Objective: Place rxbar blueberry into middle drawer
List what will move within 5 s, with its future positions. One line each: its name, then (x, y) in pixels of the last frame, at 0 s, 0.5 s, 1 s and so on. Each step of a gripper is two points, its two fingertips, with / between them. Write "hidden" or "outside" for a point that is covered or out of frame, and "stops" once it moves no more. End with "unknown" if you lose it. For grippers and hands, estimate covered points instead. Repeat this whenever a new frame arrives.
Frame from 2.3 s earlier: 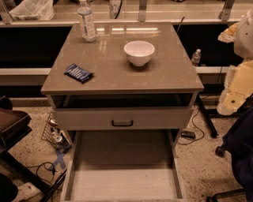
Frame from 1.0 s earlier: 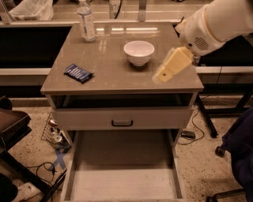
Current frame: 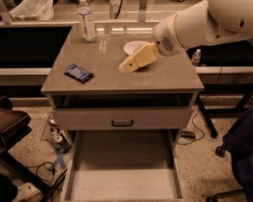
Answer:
blue rxbar snack bar: (79, 73) (79, 73) (79, 73) (79, 73) (79, 73) (79, 73) (79, 73) (79, 73) (78, 73) (77, 74) (81, 68)
robot gripper with yellow fingers: (123, 71)/(121, 67) (107, 74)/(105, 70) (92, 77)/(90, 73) (79, 79)/(77, 74) (69, 83)/(68, 79) (67, 86)/(67, 81) (67, 85)/(68, 80) (68, 83)/(70, 77) (71, 80)/(73, 73) (71, 79)/(73, 73) (76, 74)/(78, 69)

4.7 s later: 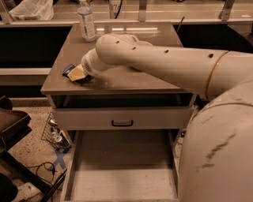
blue rxbar snack bar: (77, 74) (84, 65) (97, 64) (112, 74) (126, 93) (139, 113) (140, 128) (132, 152) (125, 162) (114, 163) (108, 164)
robot gripper with yellow fingers: (71, 79)/(73, 73) (79, 70)/(81, 64) (93, 68)/(94, 63) (108, 79)/(109, 72) (122, 99)/(125, 90) (135, 120)/(141, 108) (136, 136)/(142, 123) (129, 158)/(135, 145) (121, 168)/(128, 157) (110, 168)/(116, 157) (104, 169)/(110, 158)

